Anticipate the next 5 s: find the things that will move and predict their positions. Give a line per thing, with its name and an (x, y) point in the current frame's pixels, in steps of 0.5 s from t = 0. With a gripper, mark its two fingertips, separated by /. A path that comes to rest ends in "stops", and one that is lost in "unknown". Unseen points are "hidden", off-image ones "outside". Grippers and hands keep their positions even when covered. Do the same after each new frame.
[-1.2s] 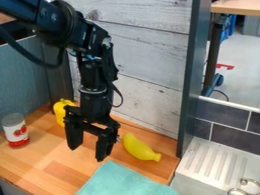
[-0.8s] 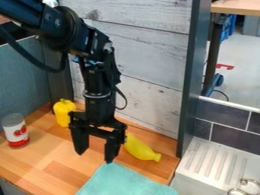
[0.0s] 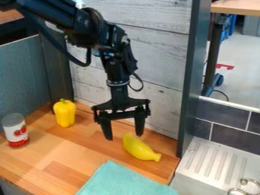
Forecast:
yellow toy banana: (139, 149) (139, 149) (141, 149) (137, 145) (120, 131) (95, 116) (93, 124) (95, 129) (96, 131) stops
black robot gripper: (110, 140)/(139, 136) (119, 145)/(146, 140) (127, 153)/(150, 149) (125, 151)/(144, 146) (109, 138)/(126, 132) (85, 124)/(101, 118) (83, 131)/(99, 126) (85, 137)/(102, 131) (78, 136)/(97, 131) (56, 128)/(82, 123) (35, 119)/(67, 116)

